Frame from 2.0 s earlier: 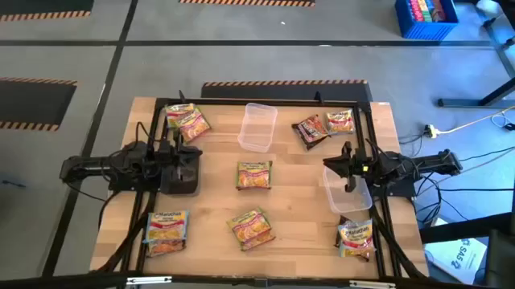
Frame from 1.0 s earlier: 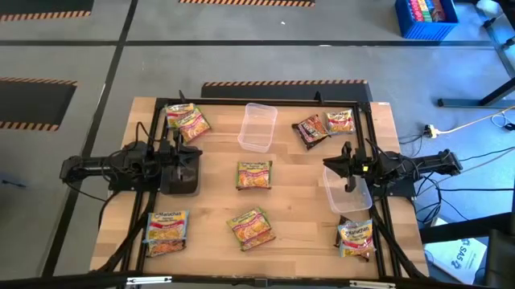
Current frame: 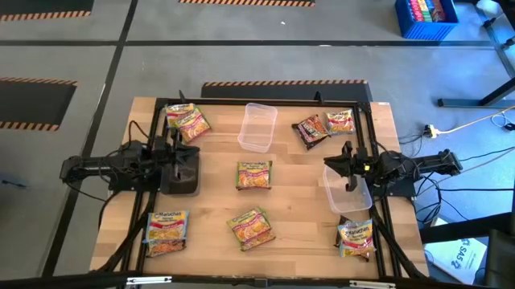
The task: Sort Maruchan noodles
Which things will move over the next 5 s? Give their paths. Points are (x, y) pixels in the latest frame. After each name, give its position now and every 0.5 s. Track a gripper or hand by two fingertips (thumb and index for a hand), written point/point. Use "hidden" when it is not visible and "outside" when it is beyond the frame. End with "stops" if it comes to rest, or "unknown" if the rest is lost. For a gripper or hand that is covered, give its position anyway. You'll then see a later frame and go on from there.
green and yellow Maruchan noodle packet: (254, 175) (254, 175) (254, 175) (254, 175) (254, 175) (254, 175) (254, 175) (254, 174) (256, 176) (258, 155) (261, 128)
robot's left gripper: (199, 148)/(199, 149) (200, 145)/(200, 145) (219, 150)/(219, 150) (229, 159)/(229, 159) (234, 165)/(234, 165) (237, 171)/(237, 171) (239, 176)/(239, 176) (246, 179)/(246, 179) (249, 179)/(249, 179) (247, 182)/(247, 182) (238, 181)/(238, 181)
robot's right gripper: (324, 162)/(324, 160) (319, 152)/(319, 151) (287, 156)/(287, 154) (273, 180)/(276, 170) (271, 172)/(277, 164) (267, 183)/(272, 177) (264, 178)/(269, 172) (256, 178)/(260, 172) (256, 180)/(258, 175) (257, 178)/(258, 173) (262, 140)/(263, 136)

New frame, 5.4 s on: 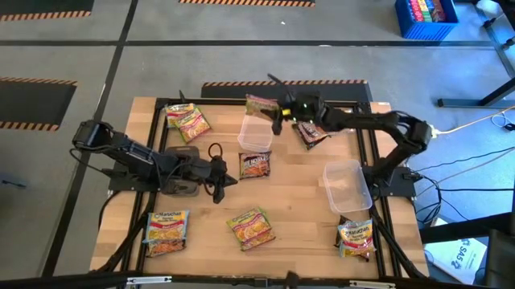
robot's left gripper: (238, 182)/(238, 182) (238, 181)/(238, 182) (238, 181)/(238, 181) (238, 181)/(238, 181) (238, 181)/(238, 181) (238, 181)/(238, 181) (238, 181)/(238, 181) (238, 181)/(238, 181) (238, 177)/(238, 177) (239, 170)/(241, 174) (239, 185)/(240, 190)
robot's right gripper: (261, 109)/(262, 105) (258, 106)/(260, 102) (259, 108)/(260, 104) (260, 113)/(262, 110) (261, 114)/(265, 106) (263, 114)/(268, 105) (269, 107)/(275, 98) (282, 129)/(285, 119) (285, 172)/(287, 160) (280, 179)/(282, 169) (278, 196)/(278, 186)

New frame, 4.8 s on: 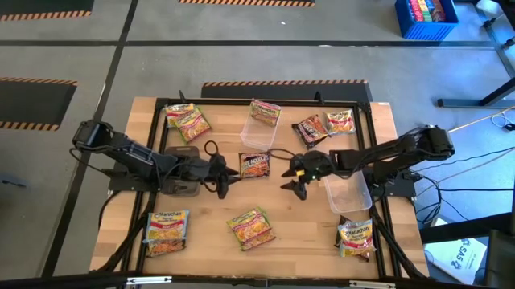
green and yellow Maruchan noodle packet: (249, 226) (249, 226) (249, 226) (250, 223) (251, 219) (251, 215) (251, 214) (254, 215) (259, 188) (264, 151) (265, 146)
robot's left gripper: (240, 175)/(241, 180) (240, 199)/(240, 205) (232, 230)/(231, 236) (235, 235)/(235, 240) (240, 225)/(240, 231) (243, 221)/(243, 226) (245, 218)/(245, 224) (238, 221)/(237, 227) (241, 196)/(241, 202) (236, 147)/(240, 153) (240, 142)/(244, 149)
robot's right gripper: (280, 188)/(282, 178) (274, 199)/(275, 190) (276, 215)/(278, 205) (268, 228)/(270, 220) (261, 225)/(263, 217) (256, 223)/(257, 214) (256, 221)/(256, 213) (258, 219)/(258, 215) (268, 189)/(266, 185) (270, 153)/(270, 148) (271, 150)/(271, 145)

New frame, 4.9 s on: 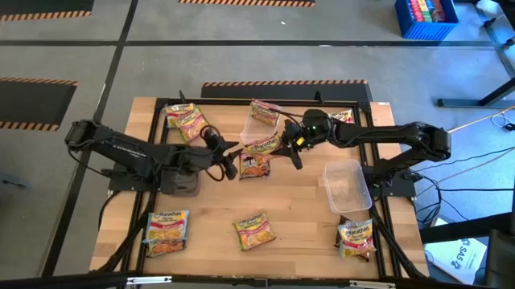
green and yellow Maruchan noodle packet: (263, 148) (271, 140) (264, 148) (258, 156) (253, 160) (253, 160) (252, 159) (252, 161) (252, 162) (252, 159) (253, 150)
robot's left gripper: (239, 143)/(243, 149) (241, 146)/(246, 156) (248, 163)/(251, 174) (247, 156)/(251, 169) (251, 155)/(254, 169) (252, 157)/(253, 164) (246, 160)/(248, 167) (247, 165)/(249, 172) (247, 165)/(249, 171) (247, 161)/(250, 169) (236, 157)/(239, 166)
robot's right gripper: (270, 152)/(270, 147) (276, 146)/(275, 141) (269, 162)/(268, 156) (265, 165)/(264, 159) (255, 165)/(254, 158) (255, 164)/(254, 156) (270, 161)/(271, 146) (256, 165)/(255, 149) (252, 174)/(251, 159) (250, 169)/(250, 164) (257, 151)/(257, 146)

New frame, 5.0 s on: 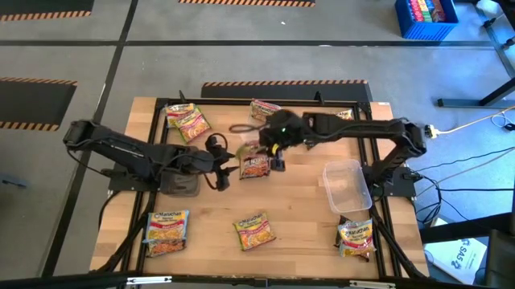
green and yellow Maruchan noodle packet: (253, 150) (258, 108) (259, 111) (262, 117) (262, 119) (264, 117) (268, 113) stops
human hand: outside outside (290, 287)/(291, 283) (291, 287)/(291, 281) (290, 284)/(291, 275) (292, 283)/(293, 270) (294, 282)/(294, 267) (292, 286)/(293, 271) outside outside outside
robot's left gripper: (236, 157)/(239, 166) (236, 161)/(239, 170) (235, 161)/(238, 170) (235, 161)/(238, 170) (235, 161)/(238, 170) (235, 161)/(238, 169) (235, 161)/(238, 169) (236, 161)/(239, 169) (235, 176)/(237, 185) (232, 184)/(234, 194) (231, 186)/(233, 195)
robot's right gripper: (257, 151)/(257, 146) (261, 112)/(263, 107) (261, 116)/(262, 112) (264, 121)/(265, 117) (261, 123)/(264, 116) (263, 118)/(268, 107) (265, 110)/(270, 99) (263, 112)/(268, 100) (267, 168)/(268, 157) (266, 215)/(261, 201) (259, 226)/(255, 213)

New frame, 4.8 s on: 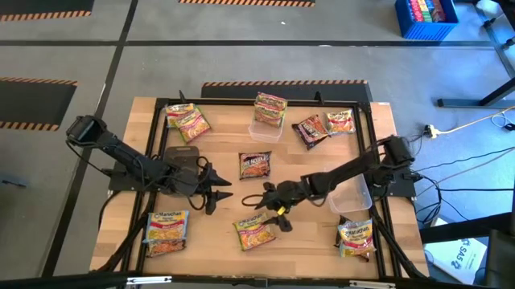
green and yellow Maruchan noodle packet: (254, 231) (255, 231) (259, 215) (264, 198) (266, 192) (267, 193) (267, 192) (270, 193) (270, 193) (268, 186) (262, 184)
robot's left gripper: (232, 185)/(233, 194) (231, 188)/(232, 197) (231, 186)/(233, 195) (240, 186)/(242, 194) (251, 190)/(254, 198) (250, 188)/(254, 195) (250, 187)/(254, 195) (253, 187)/(256, 195) (251, 185)/(253, 194) (251, 180)/(255, 193) (256, 178)/(260, 191)
robot's right gripper: (260, 224)/(256, 210) (263, 224)/(259, 211) (274, 190)/(274, 176) (279, 189)/(281, 176) (281, 191)/(284, 183) (279, 193)/(284, 187) (272, 195)/(275, 189) (270, 191)/(272, 186) (271, 190)/(271, 188) (270, 184)/(270, 182) (266, 184)/(265, 182)

